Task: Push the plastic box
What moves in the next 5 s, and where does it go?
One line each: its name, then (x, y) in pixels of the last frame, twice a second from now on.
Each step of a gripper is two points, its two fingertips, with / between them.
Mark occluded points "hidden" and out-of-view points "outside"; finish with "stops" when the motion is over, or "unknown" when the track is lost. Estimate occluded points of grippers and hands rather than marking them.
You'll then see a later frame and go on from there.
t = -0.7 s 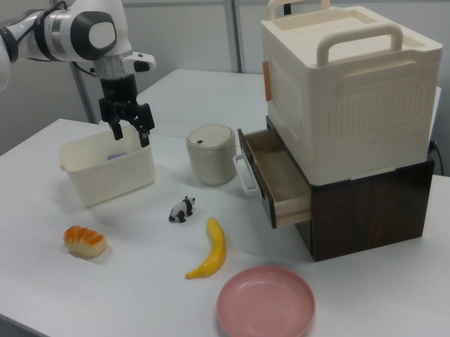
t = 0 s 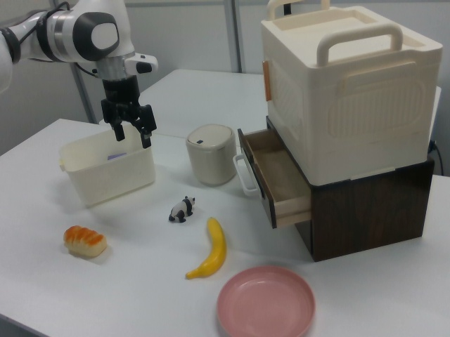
gripper: (147, 147)/(123, 140) (147, 146)/(122, 140) (148, 146)/(123, 140) (148, 146)/(123, 140) (149, 146)/(123, 140) (143, 143)/(108, 145) (126, 152)/(92, 157) (125, 166)/(93, 175) (126, 164)/(96, 173) (120, 155)/(91, 165) (127, 150)/(98, 162)

